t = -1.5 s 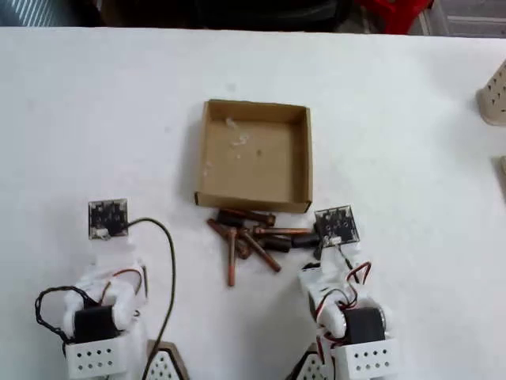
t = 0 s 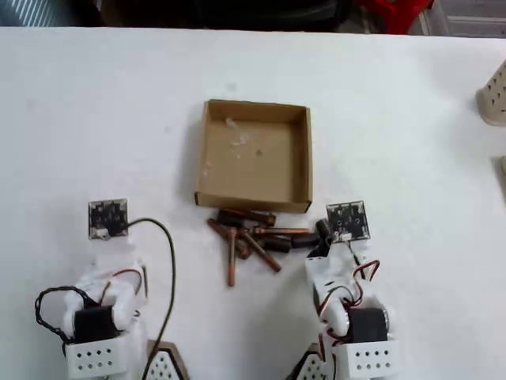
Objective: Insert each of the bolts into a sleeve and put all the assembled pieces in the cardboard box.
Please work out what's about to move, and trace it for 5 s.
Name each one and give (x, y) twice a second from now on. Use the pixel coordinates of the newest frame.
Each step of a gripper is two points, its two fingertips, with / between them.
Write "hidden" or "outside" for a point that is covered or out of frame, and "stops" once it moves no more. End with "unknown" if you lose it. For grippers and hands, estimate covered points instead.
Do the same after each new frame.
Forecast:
black sleeve: (324, 230) (325, 229) (325, 229) (326, 229) (326, 229) (326, 229) (326, 228) (327, 227) hidden (334, 224) (334, 224)
right gripper: (328, 242)/(342, 239) (329, 239)/(343, 235) (330, 235)/(345, 231) (330, 231)/(346, 227) (327, 228)/(343, 223) (324, 225)/(341, 221) (324, 226)/(341, 221) (325, 228)/(342, 224) (325, 237)/(339, 226) (327, 249)/(330, 230) (326, 251)/(326, 232)

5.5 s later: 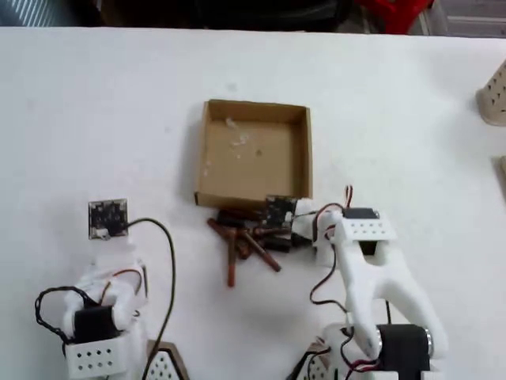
left gripper: (119, 253)/(126, 253) (113, 250)/(122, 249) (107, 221)/(134, 218) (131, 207)/(144, 207) (175, 209)/(185, 210) (216, 229)/(225, 232) (221, 235)/(231, 237) (215, 239)/(238, 243) (222, 244)/(251, 250) (231, 242)/(258, 248) (232, 240)/(248, 246)
right gripper: (324, 245)/(328, 227) (323, 234)/(340, 222) (334, 227)/(349, 221) stops

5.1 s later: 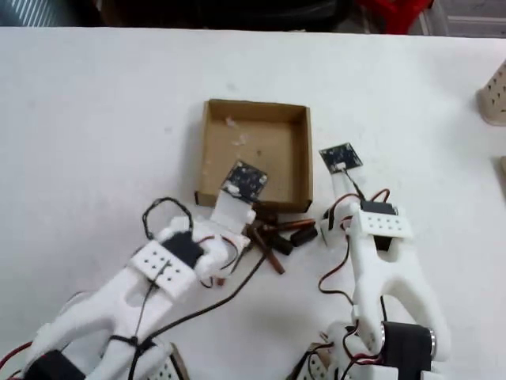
copper bolt: (232, 258) (232, 258) (232, 258) (232, 256) (232, 251) hidden (157, 213) (162, 212) stops
left gripper: (232, 239)/(246, 245) (228, 239)/(244, 245) (224, 243)/(245, 252) (231, 242)/(249, 249) (233, 237)/(244, 241) (208, 226)/(218, 230) (162, 201)/(173, 202) (157, 196)/(168, 196) (156, 192)/(178, 193) (158, 187)/(179, 189) (155, 185)/(169, 186)
right gripper: (334, 226)/(349, 221) (334, 226)/(349, 221) (334, 226)/(349, 221) (334, 226)/(349, 221) (334, 226)/(349, 221) (334, 226)/(349, 221) (334, 226)/(349, 221) (334, 226)/(349, 221) (334, 226)/(349, 221) (334, 226)/(349, 221) (330, 212)/(347, 208)

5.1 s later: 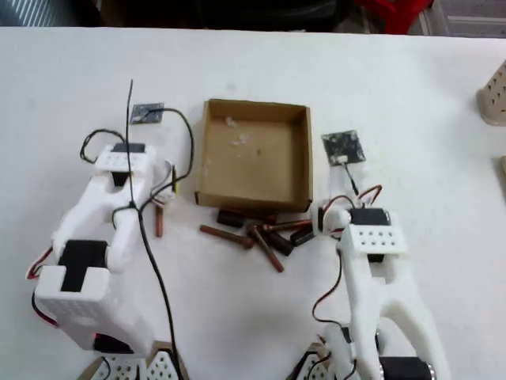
copper bolt: (160, 208) (160, 208) (160, 208) (160, 208) (160, 208) (160, 208) (159, 199) (158, 190) (172, 160) (193, 131) (230, 129)
black sleeve: hidden hidden hidden (286, 147) (267, 172) (247, 196) (250, 196) stops
left gripper: (154, 185)/(167, 185) (154, 185)/(167, 185) (154, 185)/(167, 185) (154, 185)/(167, 185) (154, 185)/(167, 185) (154, 185)/(167, 185) (152, 176)/(165, 176) (151, 166)/(163, 166) (165, 145)/(179, 146) (188, 126)/(203, 128) (225, 125)/(240, 130)
right gripper: (330, 208)/(346, 205) (312, 182)/(330, 179) (294, 157)/(313, 154) (276, 142)/(295, 138) (256, 169)/(275, 164) (236, 197)/(254, 190) (238, 196)/(257, 190) stops

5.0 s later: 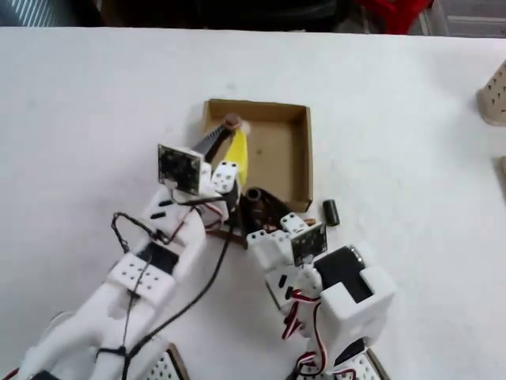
copper bolt: (230, 129) (235, 142) (253, 160) (254, 161) (255, 163) (252, 176) (247, 186) (248, 188) (249, 191) stops
left gripper: (225, 125)/(240, 130) (229, 142)/(244, 147) (249, 159)/(263, 165) (250, 161)/(264, 166) (251, 162)/(265, 168) (246, 175)/(260, 181) (240, 186)/(256, 192) (235, 185)/(256, 194) (227, 183)/(259, 195) (220, 181)/(262, 197) (212, 173)/(241, 180)

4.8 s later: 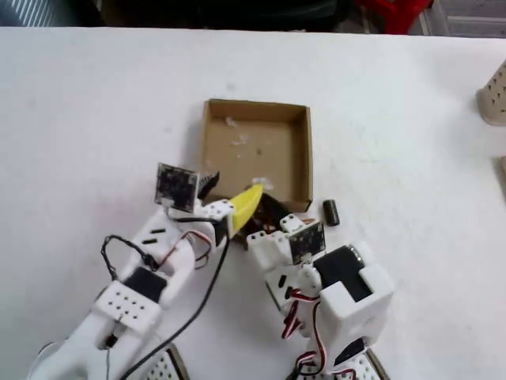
copper bolt: (251, 194) (251, 194) (262, 190) (281, 181) (304, 177) (314, 172) (313, 155) (302, 152) (300, 157) (301, 161) (301, 161)
black sleeve: (252, 198) (252, 198) (262, 192) (281, 182) (303, 173) (313, 165) (313, 146) hidden hidden hidden (300, 151)
left gripper: (218, 173)/(261, 185) (202, 173)/(210, 173) (155, 180)/(163, 179) (137, 218)/(156, 219) (142, 226)/(159, 228) (152, 237)/(167, 240) (153, 242)/(164, 245) stops
right gripper: (241, 198)/(260, 192) (241, 198)/(260, 192) (251, 192)/(270, 187) (270, 180)/(290, 178) (291, 169)/(311, 170) (302, 162)/(322, 163) (301, 145)/(320, 142) (292, 142)/(310, 139) (289, 147)/(308, 144) (294, 137)/(314, 134) (299, 123)/(319, 120)

